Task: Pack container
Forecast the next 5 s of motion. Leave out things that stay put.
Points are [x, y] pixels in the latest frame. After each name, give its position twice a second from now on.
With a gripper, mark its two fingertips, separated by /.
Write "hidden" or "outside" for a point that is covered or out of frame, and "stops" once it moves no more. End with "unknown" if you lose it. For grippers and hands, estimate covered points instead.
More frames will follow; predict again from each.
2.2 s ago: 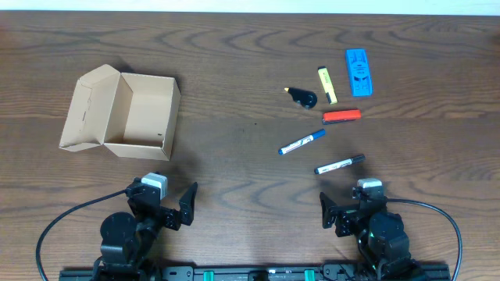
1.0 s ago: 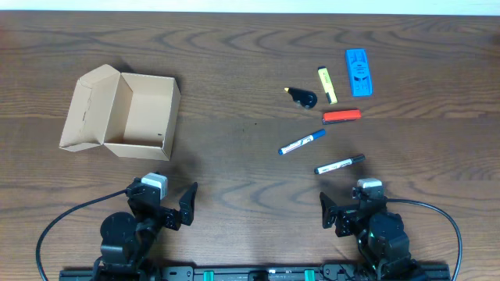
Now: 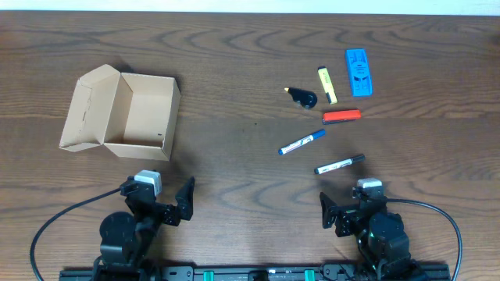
open cardboard box: [122, 113] [122, 113] [122, 113] [122, 113] [126, 112] [194, 86] [227, 84] [237, 92] [237, 99] [236, 104] [236, 104]
robot's left gripper: [157, 167]/[194, 176] [144, 136]/[185, 142] [150, 109]/[189, 114] [152, 116]/[188, 121] [171, 122]/[171, 122] [216, 122]/[217, 123] [239, 134]/[239, 134] [231, 133]/[231, 134] [233, 117]/[232, 148] [225, 103]/[237, 141] [189, 130]/[218, 163]

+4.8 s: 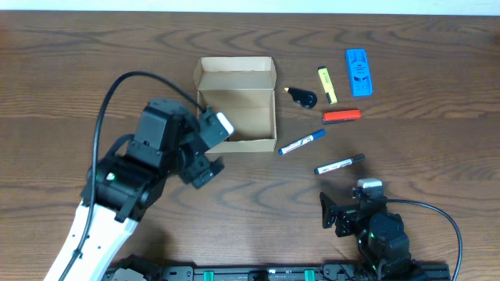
robot's left gripper: [199, 114]/[224, 151] [188, 133]/[220, 164] stops
robot's right gripper: [323, 195]/[359, 190] [323, 195]/[359, 190] [323, 195]/[359, 190] [320, 192]/[355, 186] [304, 195]/[333, 189] [308, 157]/[344, 150] [345, 92]/[384, 94] [352, 68]/[388, 69] [344, 71]/[377, 72] [342, 76]/[373, 77] [350, 75]/[365, 77]

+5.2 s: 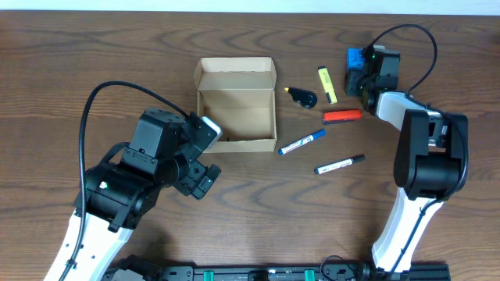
blue whiteboard eraser: [357, 72] [366, 42] [291, 64] [245, 97] [229, 120] [231, 125] [233, 125] [239, 131] stops
robot's right gripper: [350, 75]/[365, 78] [356, 48]/[374, 50] [279, 72]/[296, 67] [240, 111]/[252, 96] [232, 131]/[238, 114] [236, 136]/[240, 119] [238, 136]/[242, 119] [237, 140]/[242, 116] [234, 124]/[243, 98] [292, 97]/[318, 71] [345, 107]/[372, 84]

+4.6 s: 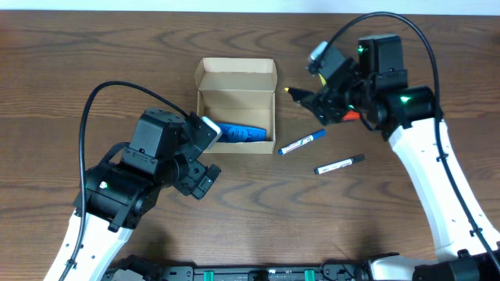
red stapler: [341, 116] [341, 116] [341, 116] [341, 116] [341, 115] [328, 110] [304, 102] [281, 94] [252, 102] [235, 110] [231, 112]
robot's right gripper: [304, 102]/[330, 77] [348, 111]/[372, 89] [340, 116]/[358, 96] [337, 121]/[352, 102] [336, 125]/[348, 108] [341, 117]/[344, 113] [338, 120]/[341, 117] [275, 99]/[277, 93] [240, 106]/[240, 100] [233, 111]/[234, 105] [228, 110]/[228, 105]

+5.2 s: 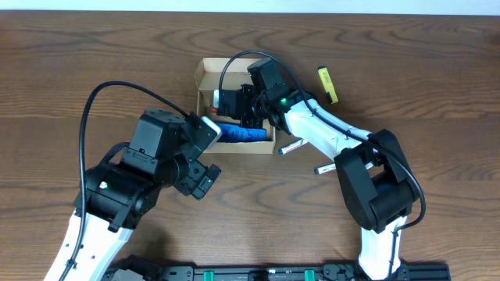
yellow highlighter: [327, 85] hidden hidden hidden hidden [327, 85] [327, 85] [327, 85] [326, 85] [330, 87] [315, 59]
robot's right gripper: [228, 113]/[228, 107] [226, 116]/[228, 98] [224, 109]/[229, 90] [253, 104]/[263, 82] [319, 93]/[338, 75] [324, 87]/[347, 76] [317, 92]/[340, 85] [321, 93]/[338, 89] [327, 92]/[333, 91] [331, 94]/[336, 93] [311, 70]/[317, 69]

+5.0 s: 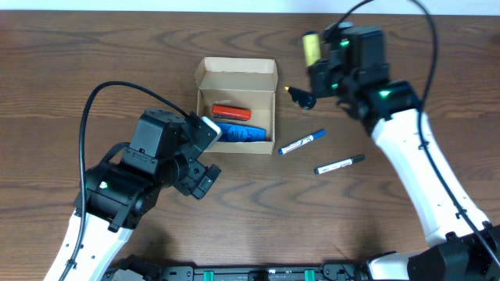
yellow highlighter: [315, 59] [264, 94] hidden hidden hidden hidden [266, 125] hidden [266, 125] stops
robot's right gripper: [311, 70]/[317, 69] [261, 105]/[267, 106] [256, 125]/[261, 126] [260, 125]/[266, 126] [261, 124]/[268, 125] [258, 123]/[272, 124] [257, 113]/[299, 108] [261, 119]/[301, 103] [305, 99]/[345, 85] [302, 101]/[334, 83] [292, 107]/[319, 89]

